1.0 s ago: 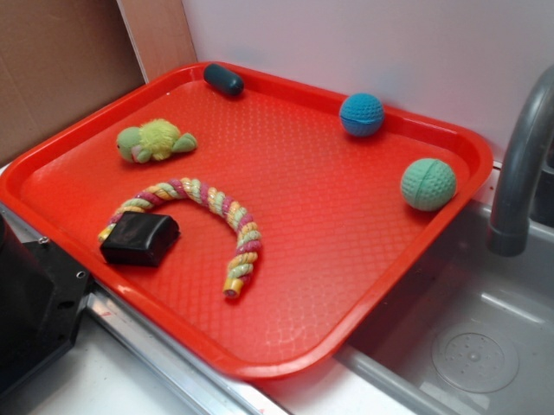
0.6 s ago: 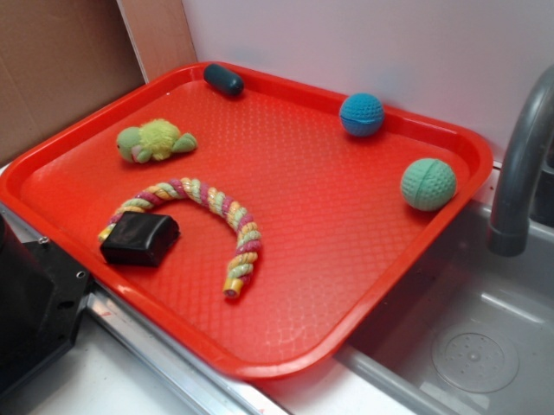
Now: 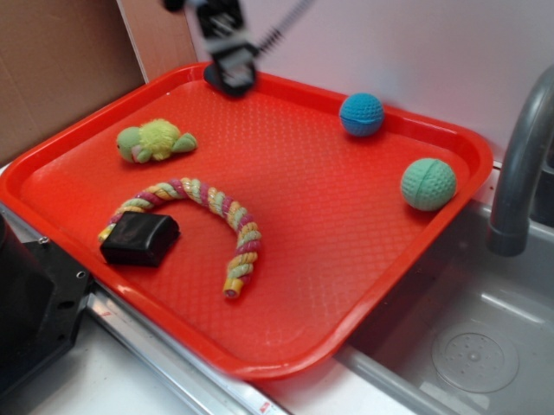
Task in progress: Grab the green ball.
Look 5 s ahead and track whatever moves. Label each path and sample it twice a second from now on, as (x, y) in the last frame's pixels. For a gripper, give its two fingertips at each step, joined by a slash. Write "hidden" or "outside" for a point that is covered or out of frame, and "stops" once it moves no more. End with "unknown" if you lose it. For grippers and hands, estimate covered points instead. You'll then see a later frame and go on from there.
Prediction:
robot's right gripper: (229, 27)/(247, 58) (381, 113)/(380, 155) (440, 150)/(437, 196) (444, 157)/(443, 185) (419, 135)/(417, 174) (368, 78)/(361, 115) (408, 178)/(402, 221) (412, 174)/(417, 218) (411, 155)/(421, 204) (413, 150)/(424, 200) (444, 168)/(454, 208)

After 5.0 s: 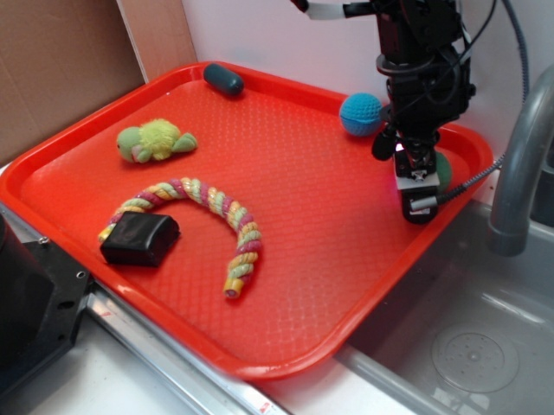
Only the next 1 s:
green textured ball: (424, 175) (398, 151) (256, 30)
robot's right gripper: (444, 168)/(454, 208) (437, 179)/(445, 206) (254, 35)/(272, 48)

